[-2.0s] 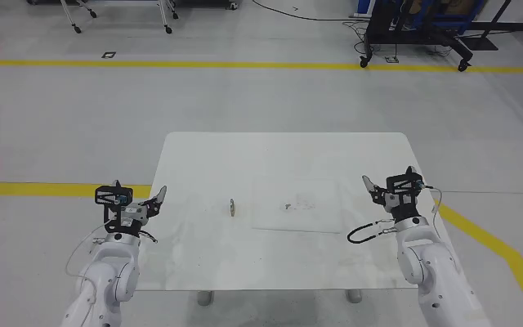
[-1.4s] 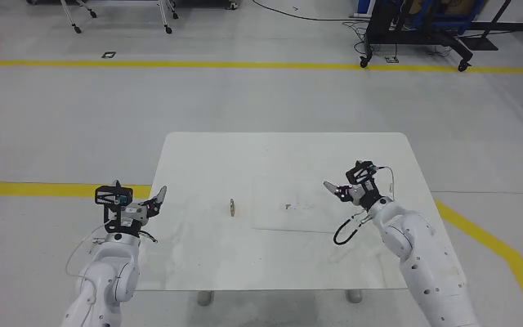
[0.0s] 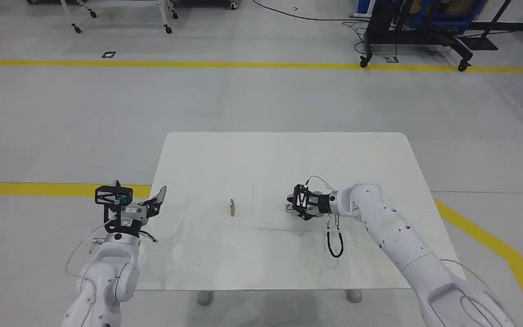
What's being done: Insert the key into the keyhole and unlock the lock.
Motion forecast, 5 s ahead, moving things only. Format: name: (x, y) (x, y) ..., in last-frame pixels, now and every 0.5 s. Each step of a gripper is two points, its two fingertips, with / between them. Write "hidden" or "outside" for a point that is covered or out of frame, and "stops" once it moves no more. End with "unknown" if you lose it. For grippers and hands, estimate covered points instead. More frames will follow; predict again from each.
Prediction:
small silver key: (288, 206) (289, 205) (290, 204) (291, 204) (291, 204) (291, 204) (291, 204) (291, 204) (293, 197) (293, 187) (283, 185)
robot's left gripper: (117, 182)/(170, 188) (117, 182)/(170, 188) (117, 182)/(170, 188) (122, 175)/(176, 185) (200, 158)/(241, 186) (236, 166)/(264, 205) (250, 167)/(273, 203) (253, 165)/(276, 200) (243, 158)/(275, 186) (237, 154)/(270, 183) (259, 165)/(266, 189)
robot's right gripper: (287, 214)/(289, 199) (285, 206)/(285, 205) (289, 205)/(289, 205) (289, 205)/(289, 205) (289, 205)/(289, 205) (289, 205)/(289, 205) (289, 205)/(289, 205) (289, 205)/(289, 205) (293, 192)/(293, 192) (295, 187)/(295, 187) (275, 183)/(275, 183)

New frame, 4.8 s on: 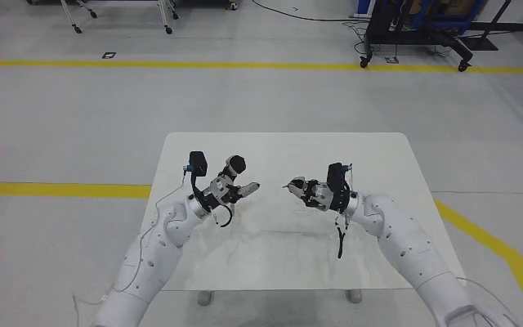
small silver key: (287, 186) (277, 182) (274, 180) (274, 181) (277, 185) (280, 188) (281, 191) (281, 191) (282, 191) (282, 190) (284, 187)
robot's left gripper: (243, 158)/(259, 188) (267, 170)/(269, 183) (270, 175)/(271, 182) (274, 181)/(274, 181) (271, 177)/(271, 177) (276, 187)/(276, 187) (278, 190)/(278, 191) (280, 192)/(280, 192) (279, 190)/(279, 190) (277, 188)/(278, 188) (251, 167)/(257, 186)
robot's right gripper: (287, 185)/(287, 185) (273, 179)/(273, 179) (274, 179)/(274, 178) (274, 179)/(274, 179) (276, 182)/(276, 173) (283, 191)/(283, 171) (286, 205)/(287, 184) (282, 196)/(282, 187) (281, 190)/(281, 189) (281, 190)/(281, 190) (290, 183)/(290, 183)

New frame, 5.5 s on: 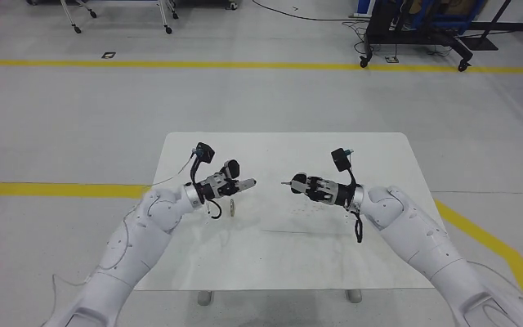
small silver key: (288, 183) (288, 183) (288, 183) (288, 183) (288, 183) (288, 183) (288, 183) (288, 183) (289, 183) (298, 166) (307, 157)
brass padlock: (232, 208) (232, 208) (232, 208) (232, 208) (232, 208) (232, 208) (230, 206) (232, 202) (237, 198) (243, 186) (253, 181)
robot's left gripper: (239, 165)/(255, 183) (208, 192)/(242, 221) (213, 195)/(245, 216) (226, 199)/(238, 207) (233, 204)/(234, 204) (232, 201)/(233, 202) (230, 202)/(231, 202) (229, 198)/(229, 199) (234, 194)/(234, 194) (244, 175)/(244, 175) (251, 184)/(251, 184)
robot's right gripper: (290, 183)/(290, 183) (290, 183)/(290, 183) (290, 183)/(290, 183) (290, 183)/(290, 183) (290, 183)/(290, 183) (290, 183)/(290, 183) (290, 183)/(290, 183) (290, 183)/(290, 183) (290, 183)/(290, 183) (303, 159)/(303, 159) (303, 156)/(303, 156)

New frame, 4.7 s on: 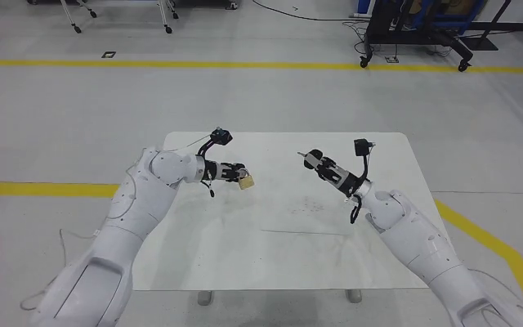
small silver key: (304, 155) (309, 159) (316, 160) (309, 166) (300, 172) (296, 174) (293, 169) (288, 169) (293, 173) (294, 182) (290, 190)
brass padlock: (245, 179) (257, 183) (268, 182) (270, 174) (271, 173) (273, 174) (274, 179) (273, 181) (272, 183) (274, 184) (273, 179)
robot's left gripper: (248, 174)/(248, 174) (258, 181)/(258, 181) (275, 177)/(275, 177) (273, 166)/(273, 166) (274, 170)/(274, 170) (272, 168)/(272, 168) (275, 175)/(276, 175) (276, 177)/(277, 177) (274, 175)/(274, 174) (279, 180)/(280, 180) (279, 176)/(279, 176)
robot's right gripper: (305, 155)/(305, 155) (301, 160)/(301, 160) (322, 160)/(322, 160) (306, 170)/(306, 170) (303, 171)/(303, 171) (293, 179)/(293, 179) (298, 165)/(298, 165) (283, 173)/(283, 173) (293, 171)/(293, 171) (299, 185)/(299, 186) (293, 192)/(293, 192)

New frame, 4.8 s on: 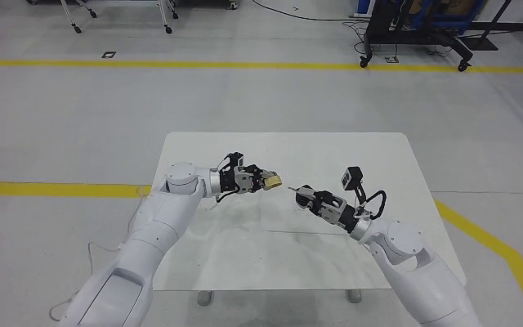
small silver key: (294, 190) (284, 190) (285, 187) (287, 185) (288, 182) (287, 184) (285, 186) (284, 189) (283, 192) stops
robot's right gripper: (297, 190)/(296, 190) (285, 189)/(285, 189) (287, 183)/(287, 183) (283, 186)/(283, 186) (293, 179)/(293, 179) (289, 179)/(290, 179) (288, 185)/(288, 185) (282, 192)/(282, 192) (282, 196)/(282, 197) (277, 195)/(277, 195) (278, 193)/(278, 193)

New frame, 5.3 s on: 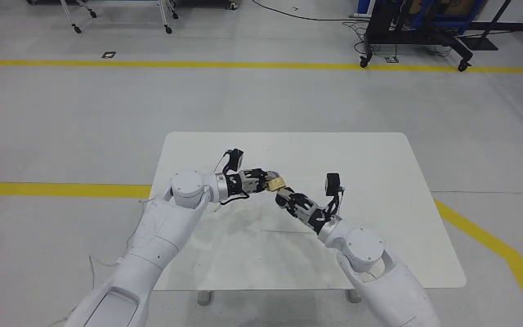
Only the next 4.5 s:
robot's left gripper: (281, 176)/(281, 176) (279, 173)/(279, 172) (278, 168)/(278, 168) (275, 173)/(275, 173) (278, 178)/(278, 177) (277, 172)/(277, 172) (277, 165)/(277, 164) (278, 166)/(278, 166) stops
robot's right gripper: (279, 191)/(279, 191) (280, 182)/(281, 198) (283, 179)/(284, 206) (293, 185)/(285, 202) (277, 190)/(277, 190) (278, 189)/(278, 189) (284, 189)/(277, 205) (281, 183)/(274, 200) (277, 181)/(274, 190) (279, 183)/(279, 184)

